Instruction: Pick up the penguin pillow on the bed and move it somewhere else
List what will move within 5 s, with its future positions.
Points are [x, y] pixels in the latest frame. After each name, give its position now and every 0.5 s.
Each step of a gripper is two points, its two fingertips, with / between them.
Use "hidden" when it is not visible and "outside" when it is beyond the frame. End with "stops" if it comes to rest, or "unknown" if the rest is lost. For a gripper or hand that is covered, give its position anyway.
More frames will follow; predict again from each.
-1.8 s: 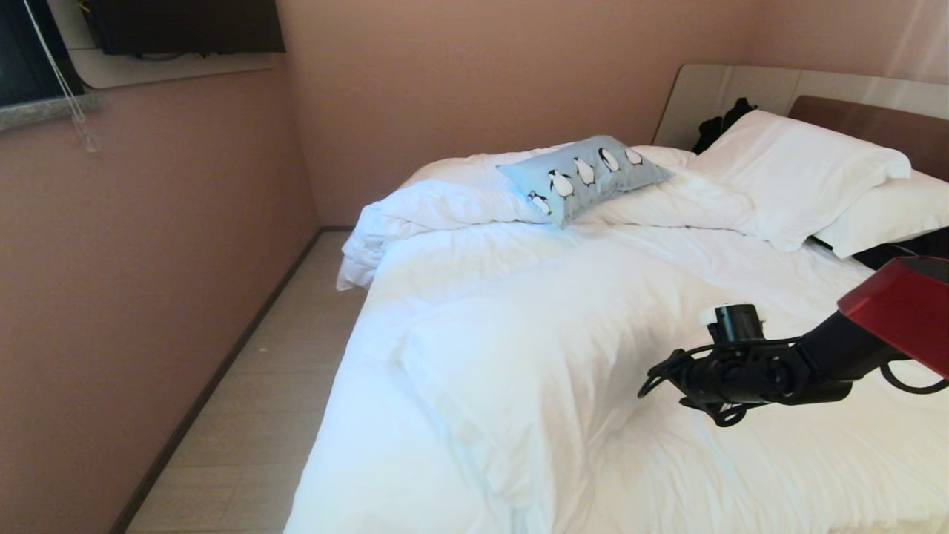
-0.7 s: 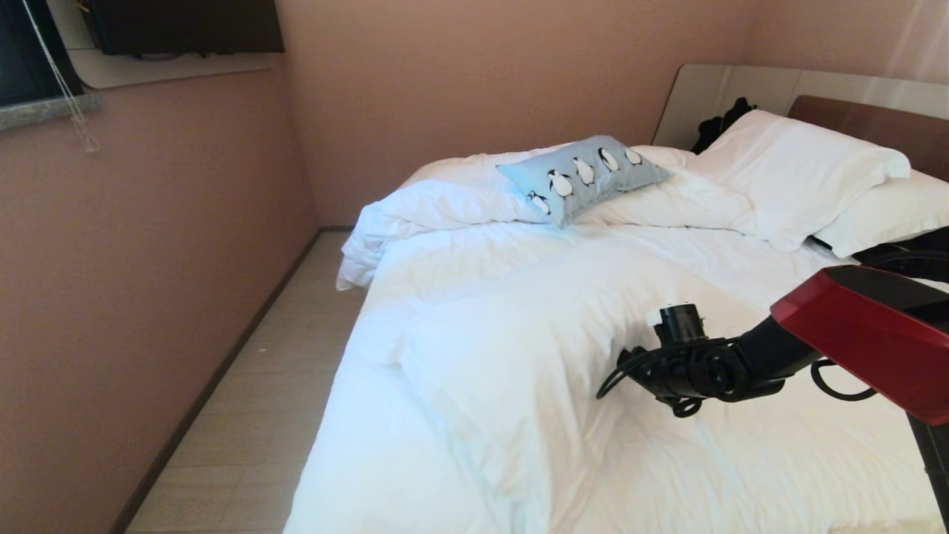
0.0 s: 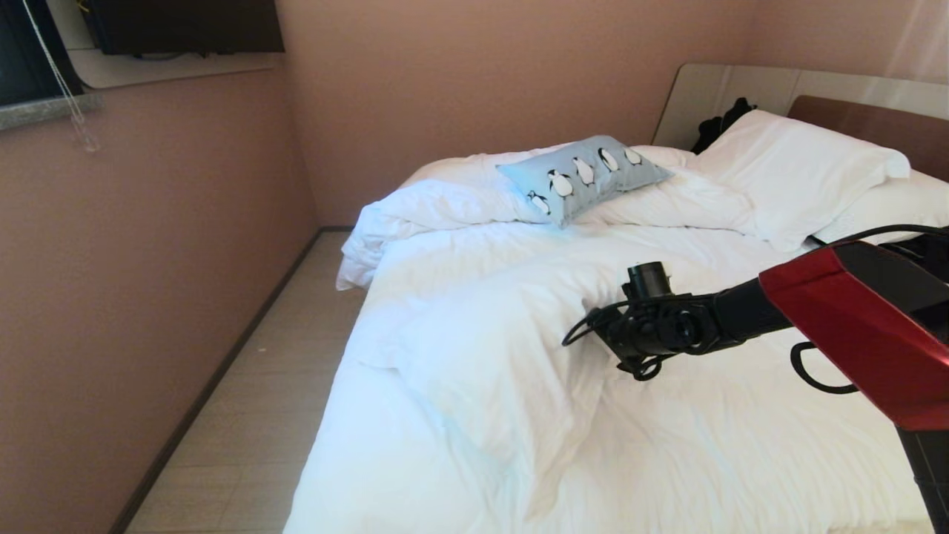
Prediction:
white pillow: [517, 356] [501, 342] [489, 344] [481, 345] [471, 348] [470, 357] [469, 363] [466, 371] [467, 372] [472, 360] [490, 332]
robot's right gripper: [580, 304]/[617, 343] [544, 277]/[578, 317] [533, 299]/[570, 334] [510, 300]/[548, 332] [493, 302]/[532, 334] [491, 313]/[531, 342] [494, 330]/[535, 352] [498, 346]/[531, 357] [514, 351]/[520, 353] [515, 334]/[521, 336] [544, 275]/[547, 277]

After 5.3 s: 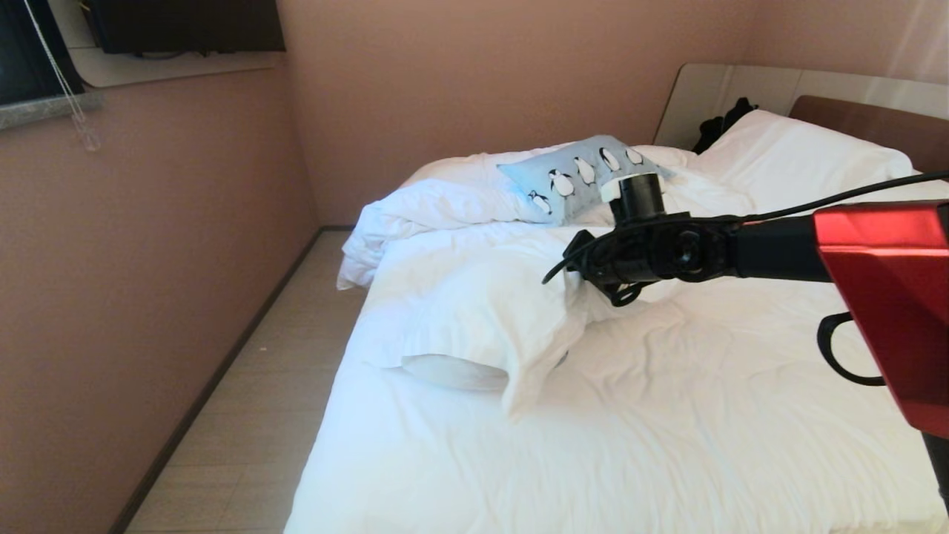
white pillow: [504, 313] [557, 307] [620, 313] [684, 319] [745, 325] [755, 325] [749, 327] [747, 328] [746, 329] [751, 329] [767, 329]
robot's right gripper: [572, 247]/[574, 249] [623, 207]/[625, 208] [693, 184]/[695, 186] [734, 184]/[735, 186] [766, 180]/[767, 182] [775, 179]/[776, 181] [775, 180]/[776, 182] [775, 180]/[776, 181] [780, 178]/[781, 180] [788, 175]/[789, 177] [807, 172]/[808, 173]

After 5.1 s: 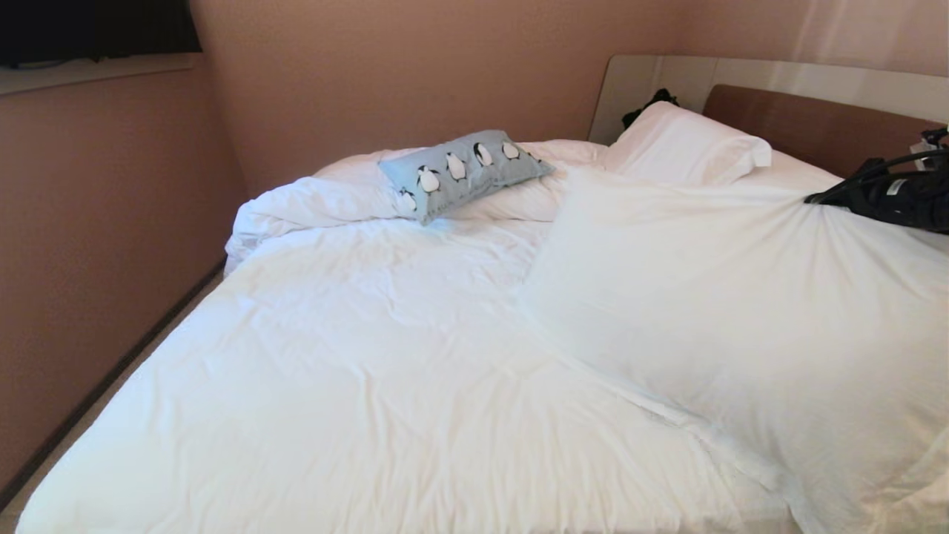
white pillow: [771, 329] [779, 328] [787, 327] [795, 326] [801, 328] [809, 336] [805, 346] [798, 353] [797, 352] [794, 349] [789, 346]
robot's right gripper: [814, 171]/[814, 173] [834, 170]/[835, 172] [848, 171]/[849, 173] [861, 173]/[861, 174] [883, 171]/[884, 172] [883, 181]/[884, 182] [871, 203]/[871, 204] [846, 229]/[849, 234] [844, 211]/[860, 237] [872, 170]/[895, 207] [838, 175]/[851, 191]

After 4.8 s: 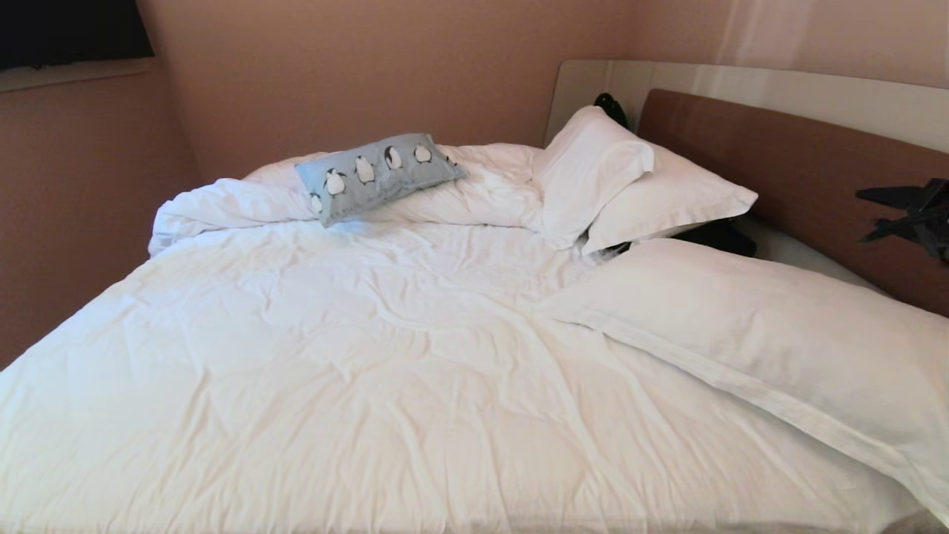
robot's right gripper: [854, 168]/[871, 194] [810, 187]/[811, 187] [746, 230]/[746, 230] [702, 297]/[702, 297] [671, 312]/[678, 310] [640, 325]/[672, 311] [629, 327]/[665, 304] [627, 316]/[664, 289] [634, 317]/[670, 290] [649, 313]/[680, 292] [673, 290]/[676, 288]

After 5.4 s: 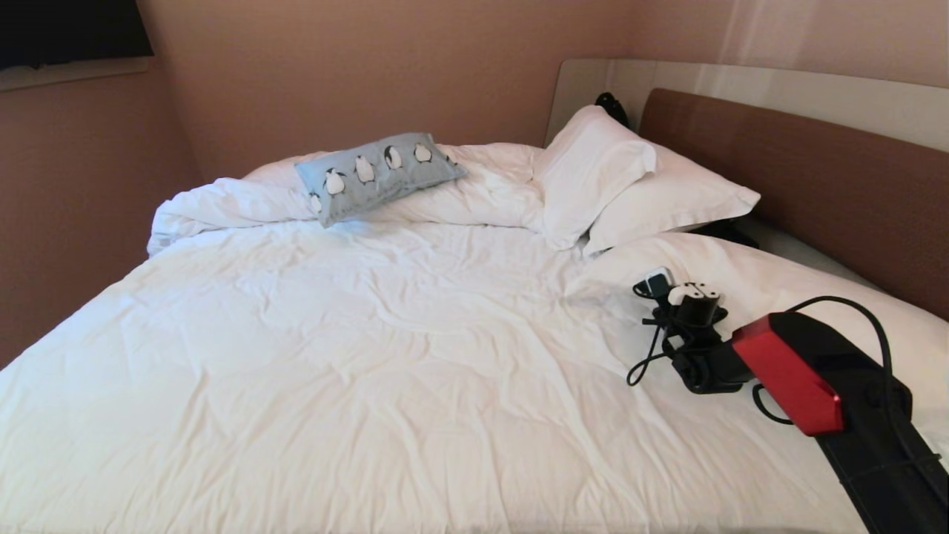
white pillow: [795, 325] [801, 305] [807, 295] [810, 298] [808, 306] [799, 317] [792, 327] [791, 338] [788, 345] stops
robot's right gripper: [691, 266]/[691, 266] [727, 231]/[727, 231] [755, 209]/[756, 209] [773, 207]/[774, 207] [762, 231]/[763, 231] [736, 253]/[737, 253] [716, 262]/[739, 265] [718, 249]/[762, 255] [766, 243]/[811, 249] [875, 261]/[875, 261] [930, 344]/[930, 344]

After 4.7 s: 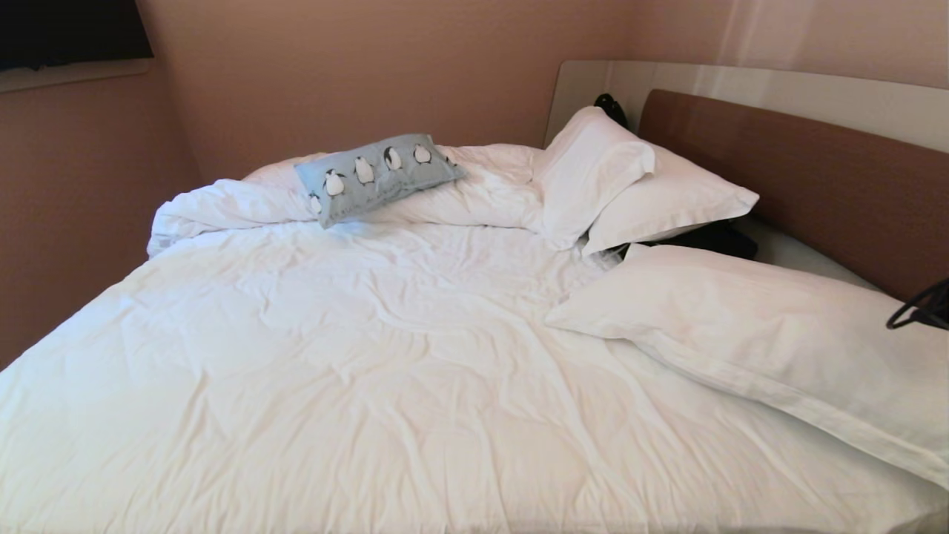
robot's right gripper: [914, 287]/[914, 288] [919, 357]/[919, 357] [943, 344]/[943, 344] outside outside outside outside outside outside outside outside

